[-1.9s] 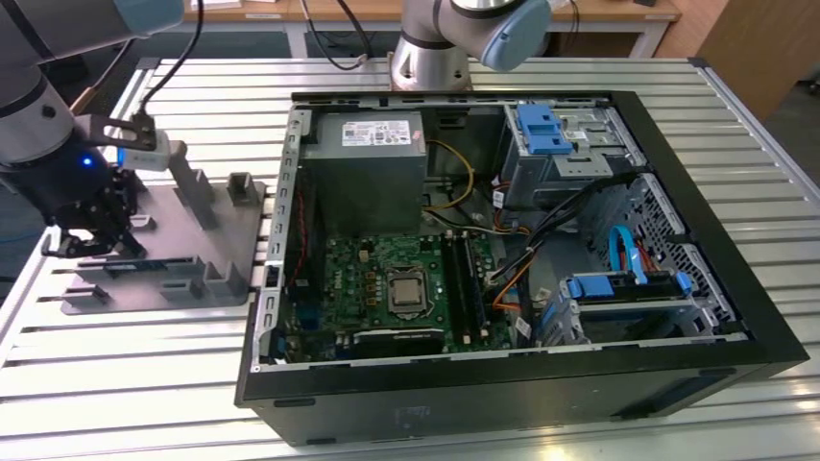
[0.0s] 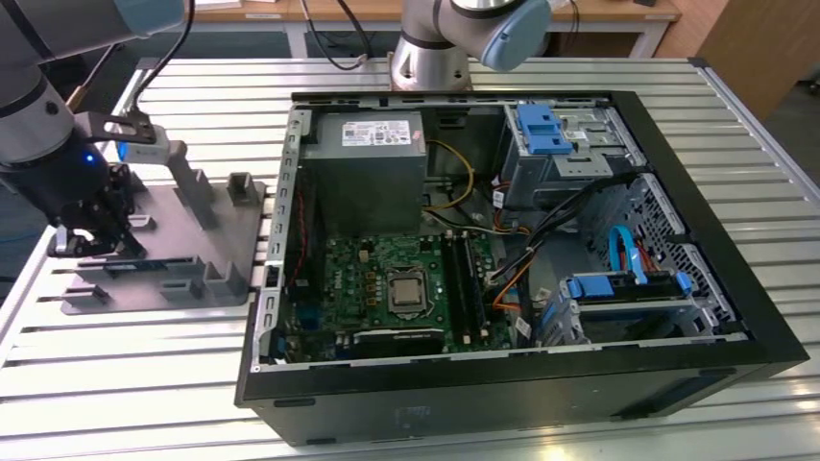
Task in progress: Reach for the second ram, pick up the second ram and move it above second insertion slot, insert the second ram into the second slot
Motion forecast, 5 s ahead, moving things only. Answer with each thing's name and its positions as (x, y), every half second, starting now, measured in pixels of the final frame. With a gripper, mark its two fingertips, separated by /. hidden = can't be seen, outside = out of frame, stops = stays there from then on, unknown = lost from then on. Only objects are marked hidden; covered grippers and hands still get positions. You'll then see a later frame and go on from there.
gripper: (134, 254)/(134, 254) (134, 254)/(133, 254) (134, 254)/(133, 254) (133, 254)/(133, 254) (134, 254)/(133, 254) (135, 250)/(132, 259) (136, 249)/(131, 263) (138, 257)/(133, 271) (142, 260)/(138, 274) stops

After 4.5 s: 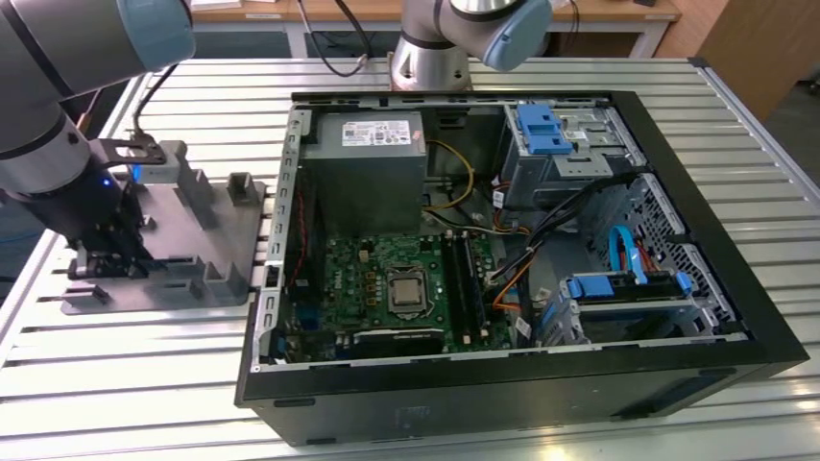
RAM stick: (140, 269) (140, 269) (139, 270) (138, 270) (138, 270) (138, 270) (138, 270) (136, 268) (131, 261) (123, 254) (117, 247)
gripper: (146, 264)/(142, 278) (146, 264)/(142, 278) (145, 268)/(143, 275) (145, 270)/(144, 272) (145, 270)/(144, 272) (145, 270)/(144, 273) (145, 270)/(144, 273) (143, 268)/(142, 271) (138, 262)/(137, 264) (132, 255)/(131, 257) (126, 249)/(125, 251)

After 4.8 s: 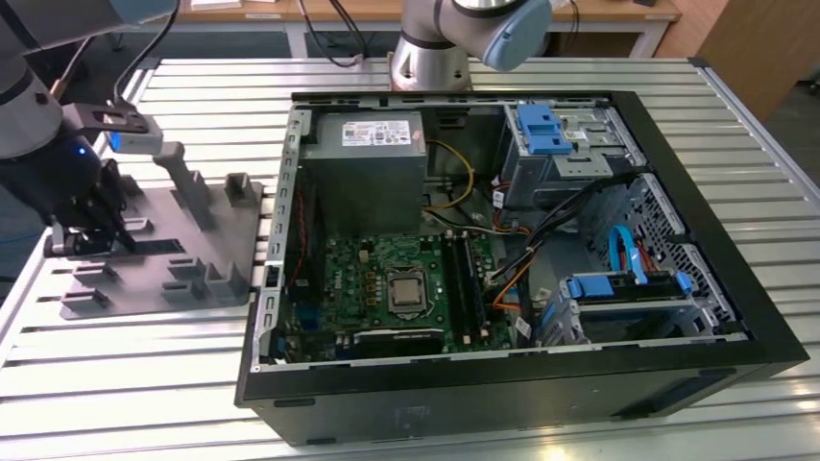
RAM stick: (119, 250) (115, 244) (110, 237) (106, 231) (102, 225) (97, 220) (92, 215) (88, 211) (85, 207) (82, 204) (79, 200)
gripper: (128, 251)/(128, 254) (123, 245)/(122, 248) (117, 238)/(116, 241) (112, 233)/(111, 236) (108, 228)/(107, 231) (103, 223)/(102, 226) (99, 218)/(98, 221) (95, 214)/(94, 217) (92, 210)/(91, 213) (89, 207)/(88, 210) (87, 204)/(85, 207)

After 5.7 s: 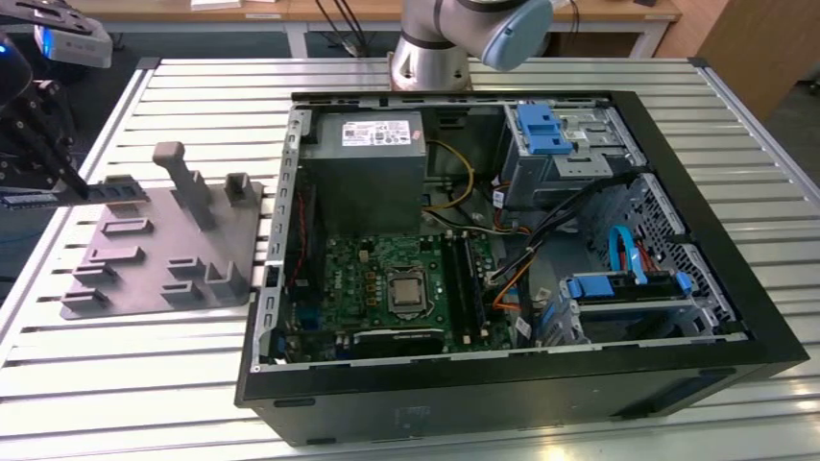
RAM stick: (74, 196) (72, 193) (69, 190) (66, 186) (63, 183) (61, 179) (58, 176) (55, 171) (51, 168) (47, 163) (44, 158)
gripper: (82, 199)/(81, 202) (79, 196)/(78, 199) (77, 193)/(76, 196) (74, 190)/(73, 193) (71, 186)/(70, 189) (68, 183)/(67, 186) (65, 180)/(64, 183) (62, 176)/(61, 179) (59, 172)/(57, 175) (55, 168)/(53, 171) (51, 163)/(49, 166)

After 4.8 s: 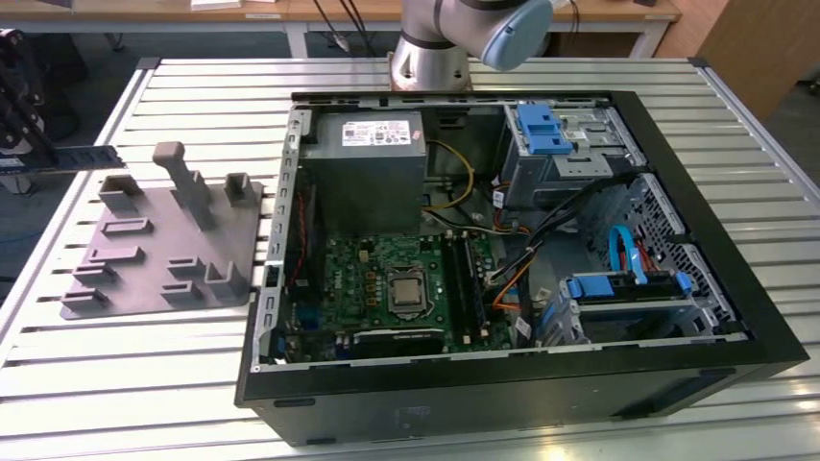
RAM stick: (45, 160) (42, 156) (40, 151) (36, 147) (32, 143) (29, 139) (26, 135) (22, 130) (18, 124) (13, 118) (10, 115)
gripper: (52, 165)/(51, 168) (49, 161)/(47, 164) (45, 157)/(43, 160) (42, 153)/(40, 156) (38, 149)/(37, 152) (35, 146)/(33, 149) (32, 142)/(30, 145) (28, 137)/(26, 140) (23, 131)/(21, 135) (18, 126)/(16, 129) (14, 122)/(12, 125)

